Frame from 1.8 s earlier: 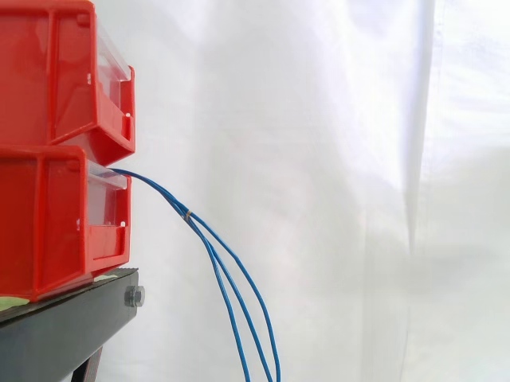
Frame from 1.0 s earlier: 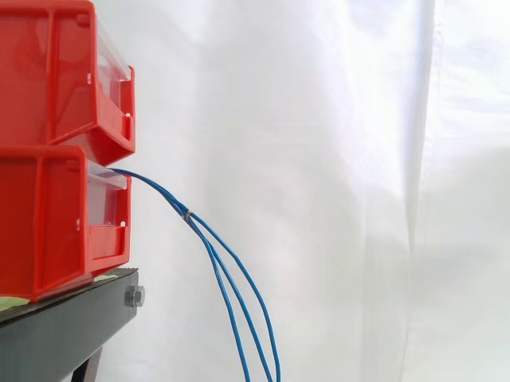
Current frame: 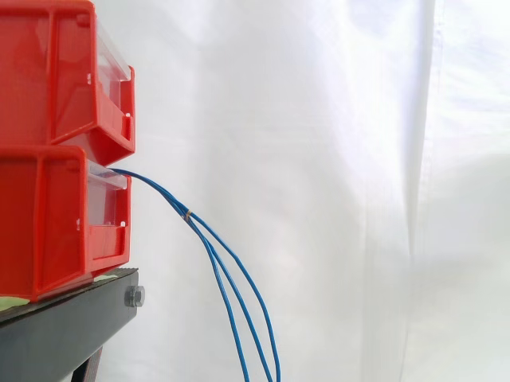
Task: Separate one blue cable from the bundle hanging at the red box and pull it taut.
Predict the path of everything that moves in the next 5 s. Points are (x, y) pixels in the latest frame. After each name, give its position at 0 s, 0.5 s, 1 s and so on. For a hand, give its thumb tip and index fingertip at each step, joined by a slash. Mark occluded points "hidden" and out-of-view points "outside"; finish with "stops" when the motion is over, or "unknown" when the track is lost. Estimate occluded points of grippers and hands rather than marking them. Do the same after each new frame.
five-fingered robot hand: outside outside outside (452, 239)/(345, 321) (393, 281)/(287, 359) (349, 271)/(241, 350) (330, 257)/(225, 333) (315, 244)/(215, 319) (306, 228)/(208, 300) (305, 202)/(203, 272) (304, 203)/(198, 269)

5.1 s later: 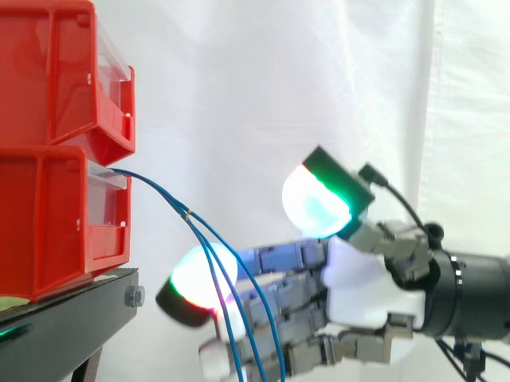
blue cable with yellow tag: (216, 257) (216, 257) (216, 257) (216, 257) (219, 255) (218, 256) (220, 255) (223, 253) (230, 250) (246, 243) (255, 239)
blue cable: (210, 260) (210, 260) (210, 260) (211, 260) (216, 257) (212, 258) (215, 257) (221, 255) (230, 252) (246, 244) (255, 240)
blue cable: (232, 251) (232, 251) (232, 251) (232, 251) (233, 249) (233, 250) (235, 250) (237, 249) (244, 246) (258, 237) (267, 232)
five-fingered robot hand: (304, 213)/(198, 279) (298, 243)/(187, 308) (296, 222)/(176, 288) (280, 208)/(171, 275) (279, 198)/(172, 261) (270, 193)/(174, 266) (267, 194)/(178, 266) (266, 197)/(182, 262) (262, 208)/(191, 255) (266, 199)/(197, 240) (268, 206)/(203, 233)

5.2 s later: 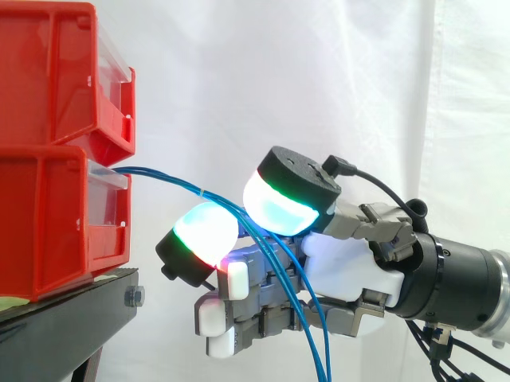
blue cable with yellow tag: (257, 238) (259, 237) (258, 238) (251, 239) (245, 244) (245, 244) (241, 248) (240, 251) (235, 253) (226, 255) (227, 258)
blue cable: (257, 240) (258, 239) (259, 239) (256, 237) (254, 236) (254, 236) (250, 239) (249, 240) (247, 241) (241, 243) (238, 245)
blue cable: (269, 231) (270, 230) (269, 232) (262, 234) (258, 232) (259, 232) (253, 235) (251, 237) (248, 239) (242, 241) (238, 242)
five-fingered robot hand: (269, 213)/(206, 232) (277, 200)/(212, 233) (270, 202)/(216, 235) (279, 220)/(216, 236) (278, 217)/(217, 236) (267, 177)/(219, 236) (272, 218)/(218, 243) (266, 217)/(221, 248) (262, 217)/(220, 253) (274, 227)/(216, 257) (269, 249)/(218, 265)

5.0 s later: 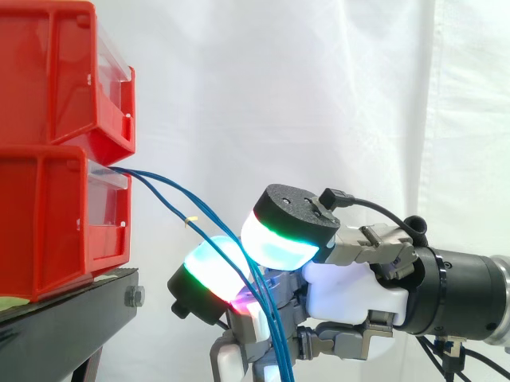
blue cable with yellow tag: (227, 258) (240, 255) (208, 259) (177, 263) (146, 266) (127, 267) stops
blue cable: (238, 245) (254, 241) (256, 241) (258, 241) (258, 240) (256, 236) (254, 235) stops
blue cable: (238, 242) (256, 240) (258, 239) (260, 238) (262, 236) (259, 232) (257, 232) stops
five-fingered robot hand: (269, 249)/(218, 265) (284, 201)/(237, 263) (286, 216)/(249, 269) (288, 230)/(260, 275) (294, 244)/(268, 280) (310, 255)/(264, 279) (306, 254)/(259, 277) (310, 264)/(254, 275) (306, 258)/(249, 269) (300, 245)/(246, 266) (294, 232)/(242, 263)

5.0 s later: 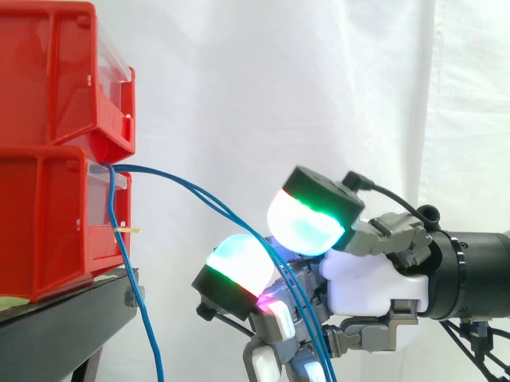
blue cable: (253, 232) (255, 233) (247, 238) (241, 240) (252, 234) (260, 231) (264, 226) (275, 217) (261, 224) (249, 232) (246, 231)
blue cable: (255, 232) (257, 233) (250, 238) (245, 239) (255, 232) (262, 230) (266, 225) (281, 214) (272, 223) (261, 228) (266, 223)
five-fingered robot hand: (294, 232)/(242, 263) (280, 230)/(245, 263) (310, 268)/(237, 270) (273, 218)/(228, 267) (274, 218)/(239, 261) (277, 224)/(245, 258) (293, 230)/(249, 248) (304, 219)/(259, 231) (319, 236)/(257, 246) (267, 197)/(244, 251) (284, 206)/(243, 244)

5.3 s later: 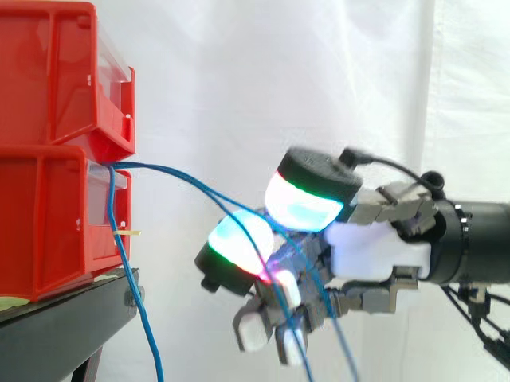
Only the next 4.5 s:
blue cable: (245, 230) (212, 251) (206, 255) (207, 255) (207, 255) (208, 256) (207, 257) (200, 259) stops
blue cable: (269, 220) (284, 212) (287, 210) (281, 215) (275, 223) (271, 231) (267, 241) (260, 256) (265, 252) (265, 253)
five-fingered robot hand: (294, 212)/(242, 240) (313, 186)/(270, 238) (310, 182)/(273, 235) (299, 199)/(266, 239) (296, 214)/(266, 247) (295, 227)/(268, 256) (299, 242)/(272, 269) (313, 271)/(285, 299) (313, 263)/(283, 290) (313, 264)/(283, 291)

